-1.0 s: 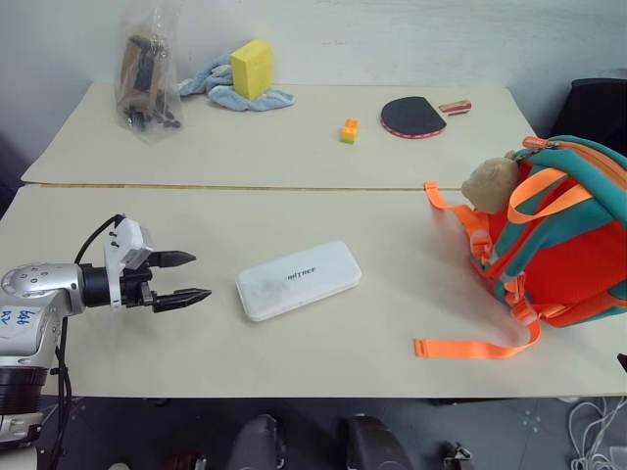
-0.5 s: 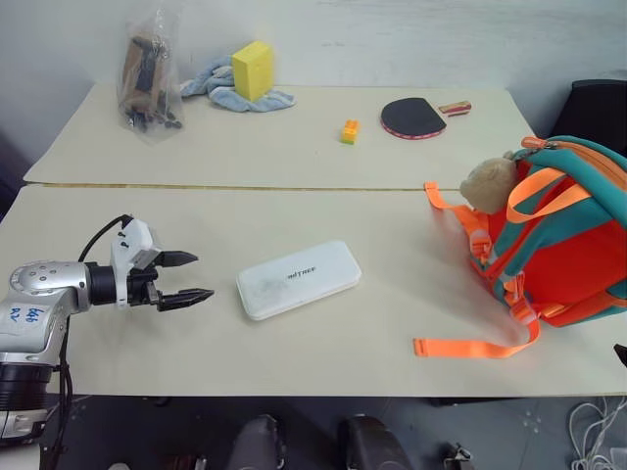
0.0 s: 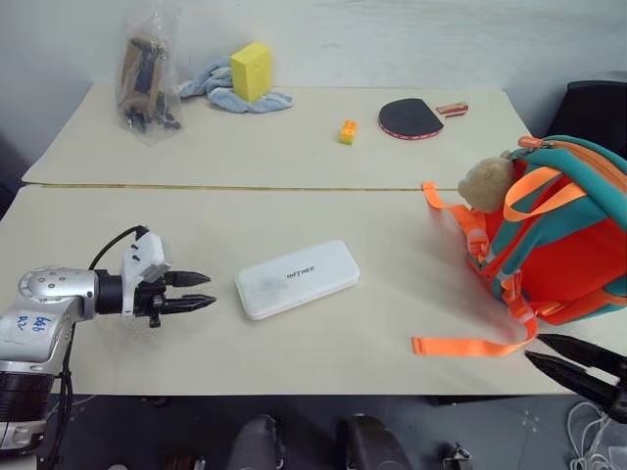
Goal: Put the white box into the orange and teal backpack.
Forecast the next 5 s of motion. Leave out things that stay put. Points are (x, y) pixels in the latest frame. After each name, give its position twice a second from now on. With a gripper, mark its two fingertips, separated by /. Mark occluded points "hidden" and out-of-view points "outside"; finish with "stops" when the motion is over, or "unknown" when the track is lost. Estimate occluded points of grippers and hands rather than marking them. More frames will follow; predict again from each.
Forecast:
white rectangular box: (299, 280) (301, 277) (306, 274) (314, 270) (319, 265) (324, 265) (330, 262) (329, 254) (355, 236) (320, 209) (288, 160)
orange and teal backpack: (568, 231) (568, 231) (568, 231) (568, 231) (568, 231) (568, 231) (568, 231) (568, 231) (568, 229) (570, 220) (519, 223)
beige plush zipper charm: (491, 184) (491, 184) (491, 184) (491, 184) (491, 184) (491, 184) (491, 184) (491, 184) (490, 181) (499, 171) (428, 196)
left gripper: (217, 299)/(212, 279) (242, 294)/(237, 290) (246, 283)/(241, 280) (253, 270)/(247, 265) (256, 268)/(249, 258) (276, 255)/(269, 258) (309, 258)/(301, 261) (312, 256)/(304, 260) (331, 241)/(322, 247) (302, 216)/(295, 224) (274, 170)/(268, 180)
right gripper: (524, 352)/(536, 336) (403, 274)/(407, 272) (375, 254)/(380, 253) (375, 264)/(379, 261) (390, 265)/(394, 263) (382, 266)/(386, 264) (386, 272)/(390, 269) (413, 279)/(423, 274) (492, 283)/(530, 270) (484, 211)/(511, 215) (425, 242)/(436, 244)

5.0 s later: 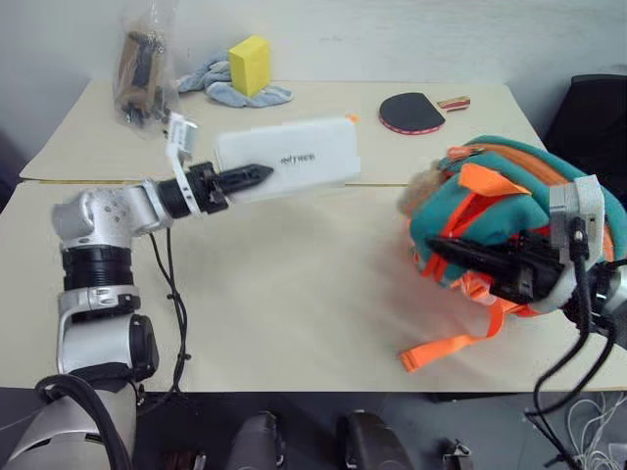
white rectangular box: (288, 160) (313, 163) (338, 173) (348, 179) (361, 186) (364, 172) (398, 218) hidden hidden hidden hidden
orange and teal backpack: (519, 223) (495, 249) (495, 256) (498, 254) (501, 254) (498, 253) (495, 257) (495, 258) (491, 256) (487, 255) (486, 251)
beige plush zipper charm: (428, 196) (400, 238) (408, 250) (413, 249) (418, 253) (411, 257) (396, 265) (389, 259) (393, 256) (397, 252) (386, 251)
left gripper: (274, 170)/(268, 180) (287, 179)/(280, 187) (306, 188)/(300, 190) (318, 191)/(314, 186) (332, 195)/(329, 184) (334, 177)/(330, 168) (371, 220)/(370, 204) (429, 233)/(431, 208) (419, 252)/(419, 216) (410, 270)/(406, 224) (393, 265)/(389, 231)
right gripper: (425, 242)/(436, 244) (472, 296)/(483, 295) (483, 305)/(494, 305) (477, 299)/(488, 300) (472, 296)/(483, 297) (464, 301)/(476, 302) (464, 305)/(475, 305) (451, 304)/(462, 305) (448, 303)/(459, 304) (444, 302)/(456, 303) (451, 295)/(462, 297)

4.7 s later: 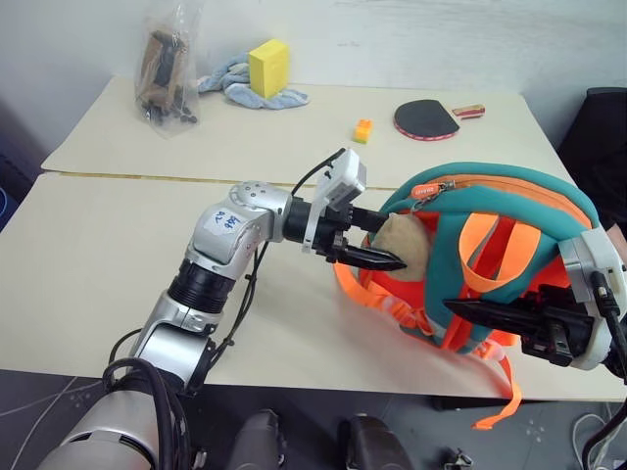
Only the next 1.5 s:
orange and teal backpack: (486, 255) (486, 248) (485, 242) (482, 243)
beige plush zipper charm: (400, 249) (378, 252) (356, 256) (340, 258)
left gripper: (408, 265)/(404, 225) (383, 265)/(380, 235) (358, 264)/(355, 246) (338, 269)/(338, 247)
right gripper: (443, 302)/(455, 303) (456, 291)/(468, 293) (470, 280)/(481, 283) (470, 281)/(481, 283)

